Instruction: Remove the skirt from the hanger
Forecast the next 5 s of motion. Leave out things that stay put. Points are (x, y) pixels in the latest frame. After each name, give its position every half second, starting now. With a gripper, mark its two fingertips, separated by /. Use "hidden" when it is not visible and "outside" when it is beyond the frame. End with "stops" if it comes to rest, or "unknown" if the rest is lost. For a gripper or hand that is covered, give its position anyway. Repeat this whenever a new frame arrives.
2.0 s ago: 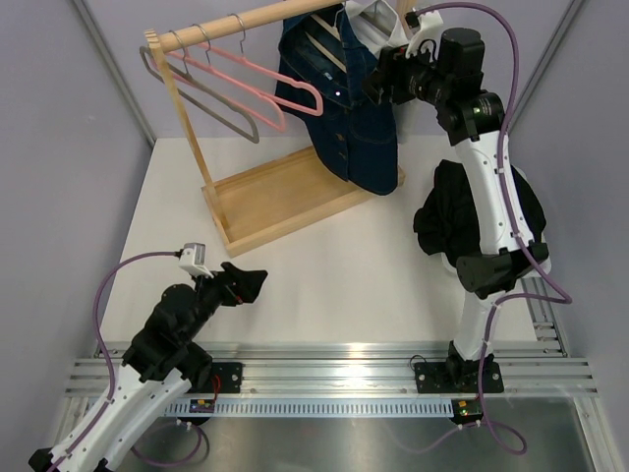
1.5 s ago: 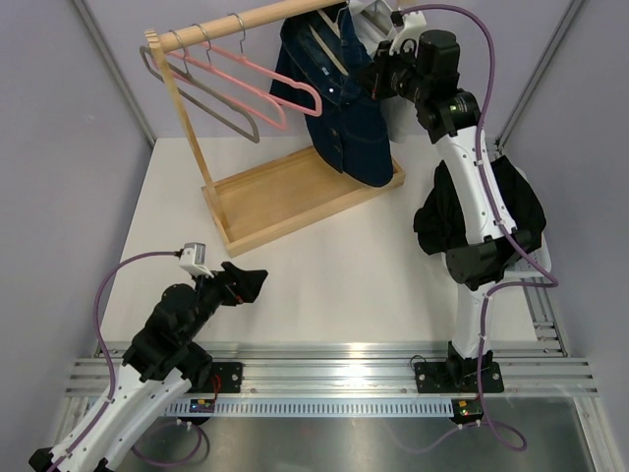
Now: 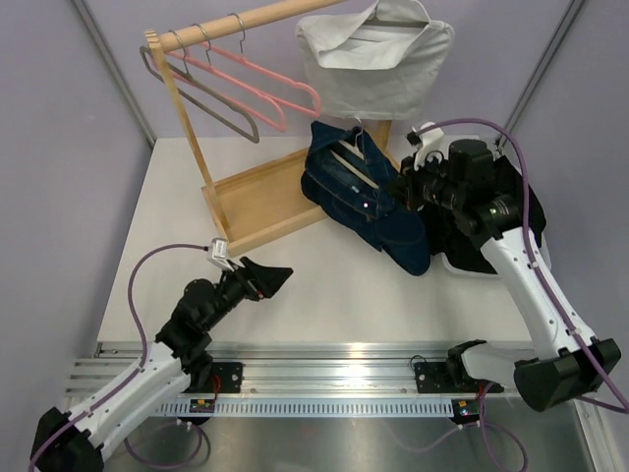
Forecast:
blue denim skirt: (366, 197) (364, 233) (365, 233) (366, 234) (367, 235) (367, 235) (368, 236) (369, 238) (372, 238) (371, 250) (368, 267)
cream hanger: (358, 162) (360, 224) (361, 225) (363, 227) (364, 228) (364, 228) (365, 229) (365, 230) (367, 229) (353, 239) (341, 255)
grey hanger inside white skirt: (385, 27) (385, 27) (385, 27) (384, 26) (381, 26) (378, 24) stops
robot's left gripper: (275, 269)/(291, 268) (323, 237)/(325, 231) (361, 243)/(361, 236) (356, 226)/(355, 219) (356, 215)/(354, 207) (349, 217)/(350, 210) (355, 217)/(357, 209) (362, 213)/(366, 203) (368, 203)/(369, 201) (362, 217)/(363, 216) (359, 252)/(361, 252)
robot's right gripper: (387, 186)/(388, 186) (391, 247)/(392, 246) (393, 249)/(395, 248) (396, 251)/(397, 250) (398, 253)/(399, 252) (398, 251)/(399, 250) (396, 251)/(397, 250) (398, 251)/(399, 250) (400, 255)/(401, 254) (394, 273)/(409, 248) (380, 268)/(388, 241)

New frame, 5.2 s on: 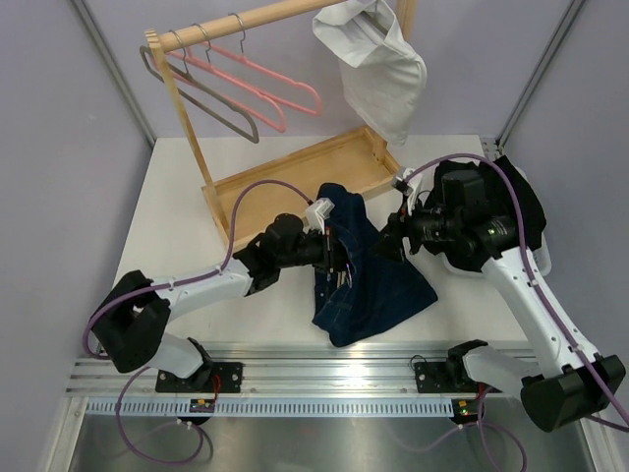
robot's left gripper: (357, 262)/(359, 262) (358, 268)/(359, 269) (356, 269)/(358, 270) (355, 265)/(357, 266) (355, 261)/(357, 262) (350, 260)/(351, 260) (347, 272)/(349, 273) (347, 272)/(349, 273) (349, 268)/(351, 269) stops
robot's right gripper: (369, 251)/(379, 234) (342, 247)/(358, 226) (343, 248)/(357, 228) (344, 249)/(358, 229) (344, 242)/(348, 237) (339, 240)/(341, 238) (353, 239)/(367, 217) (339, 249)/(352, 223) (338, 260)/(354, 232) (350, 246)/(358, 233) (354, 232)/(354, 232)

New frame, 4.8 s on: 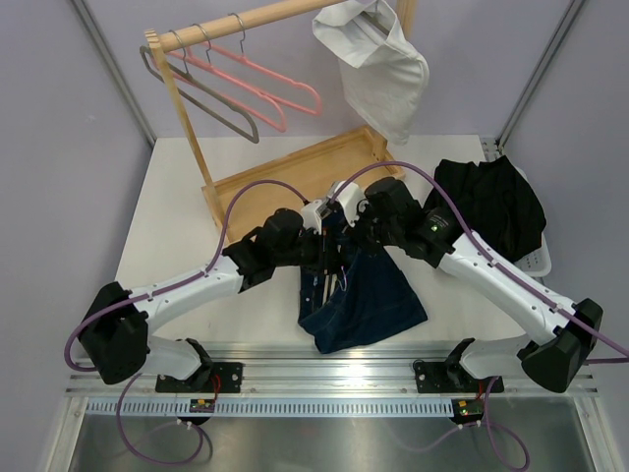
blue denim skirt: (358, 279) (367, 275) (373, 273) (372, 279) (369, 275) (369, 280) stops
cream hanger: (330, 265) (334, 258) (337, 256) (334, 260) (336, 253) (325, 247) (300, 230) (263, 220) (267, 232) (277, 243) (279, 245)
robot's left gripper: (347, 267)/(349, 267) (349, 266)/(351, 266) (353, 272)/(354, 272) (352, 278)/(353, 278) (345, 275)/(346, 276) (339, 275)/(340, 276) (311, 230)/(312, 230) (254, 213)/(255, 212) (263, 223)/(263, 221) (277, 239)/(277, 237) (278, 240)/(278, 238)
robot's right gripper: (353, 240)/(353, 239) (358, 213)/(358, 213) (354, 191)/(354, 191) (343, 192)/(343, 192) (370, 180)/(370, 180) (363, 205)/(364, 205) (366, 253)/(366, 253) (377, 271)/(377, 270) (374, 271)/(374, 231) (355, 275)/(351, 236) (338, 264)/(338, 235)

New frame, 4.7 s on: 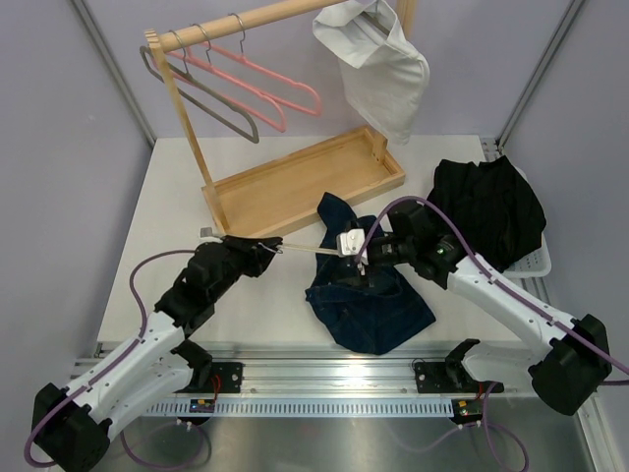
cream hanger: (279, 245) (278, 245) (301, 228) (324, 211) (344, 171) (335, 126) (305, 85) (281, 60) (273, 57) (268, 59) (271, 64)
robot's left gripper: (279, 240)/(279, 238) (277, 239)/(277, 237) (279, 240)/(278, 236) (266, 247)/(262, 221) (246, 243)/(259, 233) (248, 257)/(265, 257) (253, 263)/(270, 264) (254, 266)/(272, 268) (251, 270)/(270, 273) stops
robot's right gripper: (339, 279)/(335, 243) (338, 257)/(338, 241) (340, 251)/(340, 250) (369, 236)/(369, 235) (390, 210)/(391, 210) (386, 147)/(387, 146) (356, 124)/(356, 123) (327, 97)/(328, 96) (318, 96)/(318, 95) (314, 96)/(315, 95) (327, 120)/(352, 90)

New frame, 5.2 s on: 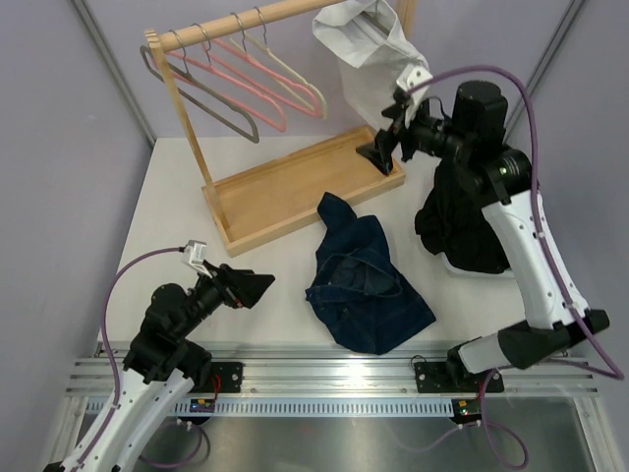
blue denim skirt: (365, 281) (365, 281) (365, 281) (365, 281) (365, 279) (365, 270) (396, 230) (482, 175) (502, 181) (495, 203) (487, 208)
robot's right gripper: (356, 150)/(379, 115) (355, 262)/(366, 234) (355, 280)/(366, 253) (351, 301)/(359, 273) (350, 288)/(353, 281) (356, 266)/(356, 266) (420, 172)/(420, 172) (542, 86)/(542, 86) (589, 101)/(589, 101) (499, 176)/(499, 176) (473, 203)/(473, 203)

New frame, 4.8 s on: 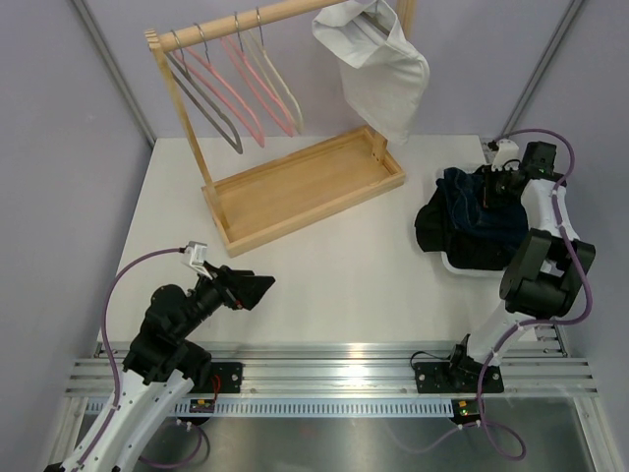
white skirt: (376, 67) (376, 67) (376, 67) (376, 67) (375, 66) (372, 64) (367, 64) (364, 66) (364, 93) (369, 172) (374, 229)
grey hanger inside white skirt: (374, 23) (374, 23) (374, 23) (374, 23) (373, 23) (373, 23) (368, 23) (364, 23) (360, 52) (359, 139) (359, 205)
robot's left gripper: (253, 272)/(273, 276) (253, 272)/(273, 277) (253, 271)/(273, 276) (254, 261)/(276, 266) (257, 250)/(280, 253) (259, 249)/(282, 252) (259, 249)/(282, 252) (257, 248)/(280, 252) (259, 248)/(279, 252) (284, 246)/(295, 245) (349, 238)/(352, 231)
robot's right gripper: (475, 201)/(475, 201) (472, 203)/(474, 203) (491, 169)/(509, 163) (452, 117)/(483, 93) (398, 61)/(431, 51) (396, 56)/(419, 54) (399, 61)/(400, 61) (394, 57)/(396, 56) (398, 75)/(400, 74) (400, 163)/(402, 162) (400, 232)/(402, 231)

